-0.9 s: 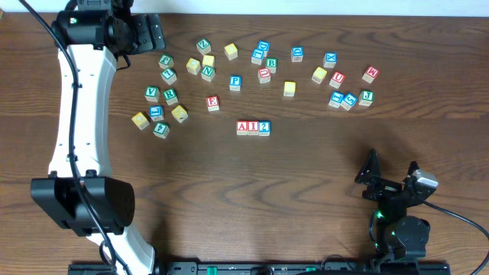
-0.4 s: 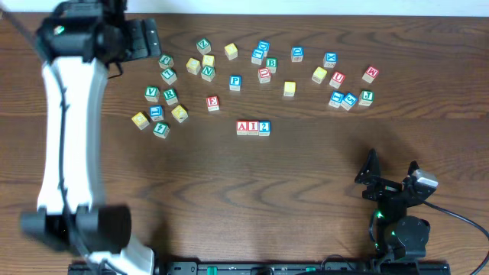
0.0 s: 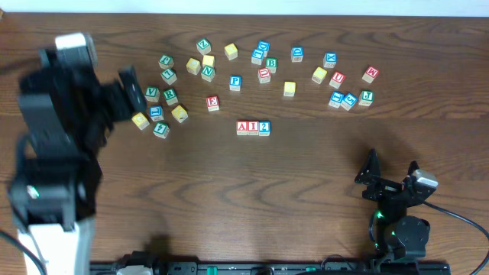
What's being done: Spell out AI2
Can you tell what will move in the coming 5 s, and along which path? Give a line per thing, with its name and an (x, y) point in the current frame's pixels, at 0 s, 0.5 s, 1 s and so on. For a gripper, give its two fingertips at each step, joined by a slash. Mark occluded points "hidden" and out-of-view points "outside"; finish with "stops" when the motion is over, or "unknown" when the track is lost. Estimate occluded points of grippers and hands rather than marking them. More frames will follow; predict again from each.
robot's left gripper: (80, 76)/(132, 68) (106, 132)/(149, 124) (118, 147)/(157, 139) (122, 159)/(159, 152) (113, 160)/(154, 154) stops

